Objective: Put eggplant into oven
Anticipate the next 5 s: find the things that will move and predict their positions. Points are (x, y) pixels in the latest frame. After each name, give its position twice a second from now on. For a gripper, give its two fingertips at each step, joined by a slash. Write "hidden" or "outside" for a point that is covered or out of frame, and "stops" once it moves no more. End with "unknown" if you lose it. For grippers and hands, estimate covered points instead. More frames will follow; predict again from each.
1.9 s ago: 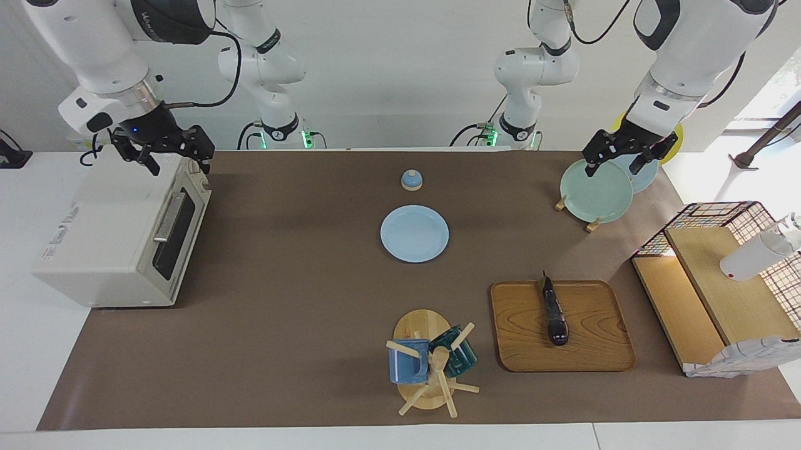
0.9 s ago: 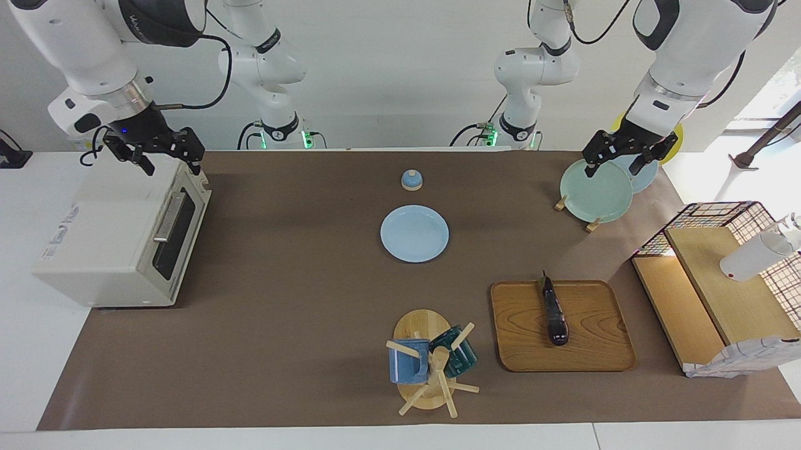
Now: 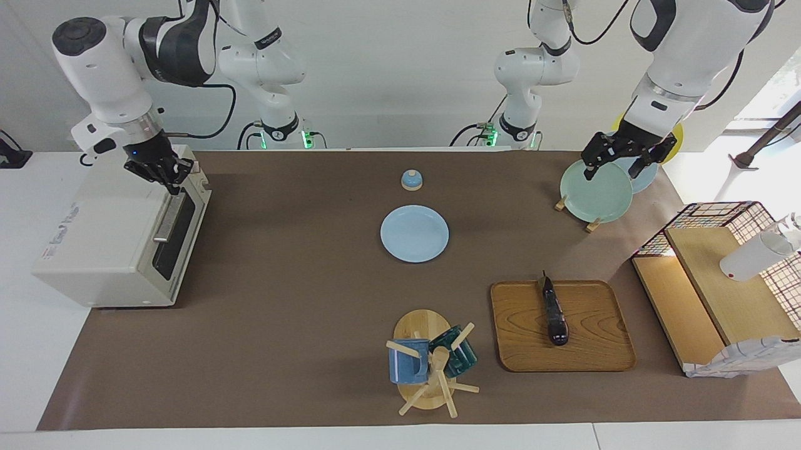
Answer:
dark purple eggplant: (554, 312) (554, 312) (554, 312) (554, 312) (554, 312) (555, 312) (556, 307) (558, 263) (529, 244) (482, 225) (444, 217)
oven door with glass window: (178, 234) (178, 234) (178, 234) (186, 238) (205, 246) (213, 250) stops
robot's left gripper: (591, 177)/(632, 174) (587, 192)/(628, 190) (573, 256)/(612, 256) (556, 307)/(593, 308) (541, 316)/(575, 320) (548, 318)/(566, 321) (552, 312)/(567, 314) (554, 265)/(570, 268) (524, 249)/(540, 251) (477, 228)/(492, 230) (429, 218)/(443, 219)
robot's right gripper: (174, 192)/(174, 192) (170, 205)/(171, 205) (174, 210)/(175, 210) (196, 215)/(197, 215) (240, 241)/(240, 241) (249, 250)/(250, 250) (255, 255)/(255, 255) (274, 252)/(274, 252) (261, 252)/(276, 253) (248, 247)/(282, 250) (234, 224)/(271, 225)

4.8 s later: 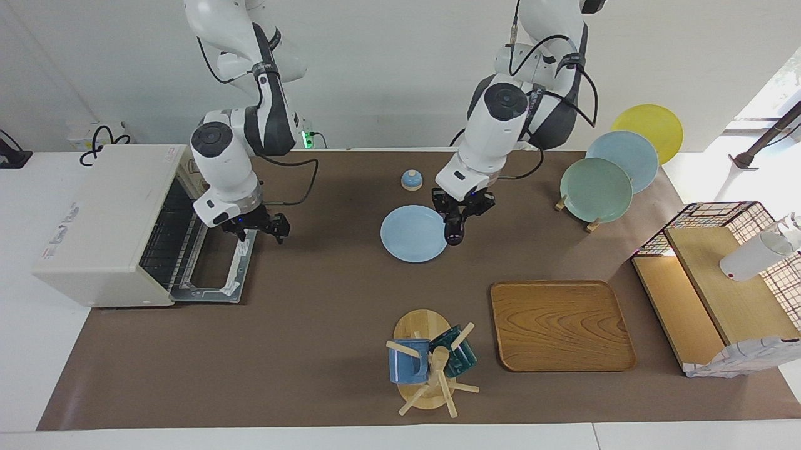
dark purple eggplant: (452, 216) (432, 218) (416, 221) (416, 225) (416, 230) (416, 230) (416, 230) (416, 230) (416, 230) (411, 233) (336, 240)
light blue plate: (414, 234) (414, 234) (414, 234) (414, 234) (414, 234) (414, 234) (414, 234) (414, 234) (414, 234) (411, 236) (341, 239)
robot's left gripper: (446, 222)/(461, 223) (410, 215)/(423, 216) (410, 226)/(423, 227) (406, 226)/(428, 228) (445, 224)/(480, 226) (541, 212)/(579, 213) (565, 187)/(606, 188) (575, 175)/(616, 174) (573, 182)/(615, 182) stops
robot's right gripper: (244, 240)/(279, 242) (224, 208)/(263, 209) (233, 218)/(272, 217) (236, 218)/(276, 217) (275, 215)/(314, 211) (367, 214)/(404, 208) (432, 223)/(466, 220) (430, 241)/(451, 238) (439, 237)/(451, 235) (444, 235)/(445, 234) (404, 235)/(405, 235)

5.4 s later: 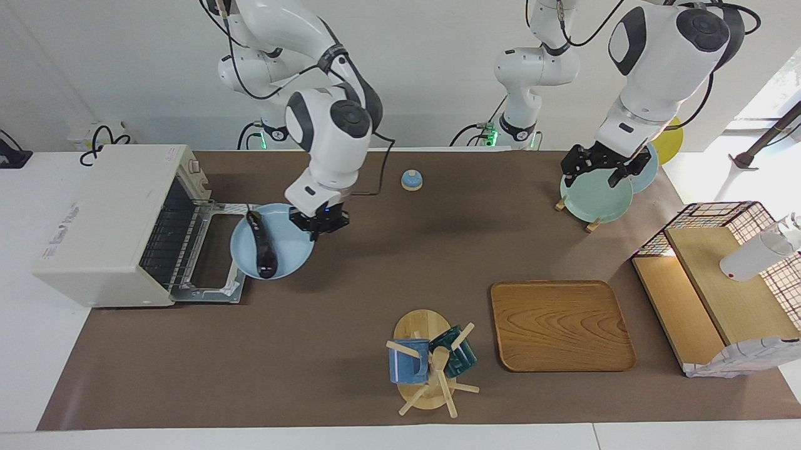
dark purple eggplant: (262, 246) (184, 247) (161, 238) (168, 234) (181, 228) (183, 228) (184, 228) (181, 226) (168, 227) (156, 229) (156, 229)
light blue plate: (272, 241) (195, 245) (172, 233) (170, 233) (175, 234) (177, 234) (176, 234) (174, 233) (163, 233) (151, 233) (151, 233)
oven door with glass window: (218, 252) (218, 252) (218, 252) (218, 252) (218, 252) (218, 252) (218, 252) (215, 251) (200, 244) (186, 238) (186, 238)
robot's right gripper: (311, 239)/(312, 240) (234, 243)/(235, 243) (211, 226)/(212, 226) (203, 231)/(206, 232) (210, 225)/(222, 225) (267, 249)/(268, 249) (260, 255)/(261, 255) (254, 254)/(254, 254) (217, 239)/(218, 238) (178, 212)/(178, 212) (208, 219)/(209, 219)

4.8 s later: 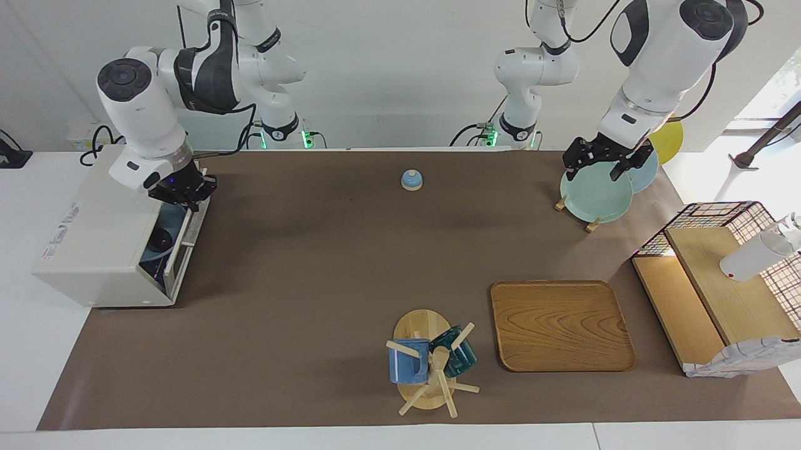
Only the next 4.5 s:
robot's right gripper: (196, 210)/(196, 210) (209, 223)/(209, 223) (198, 220)/(198, 220) (194, 216)/(195, 216) (179, 194)/(206, 192) (171, 188)/(216, 184) (167, 185)/(213, 182) stops

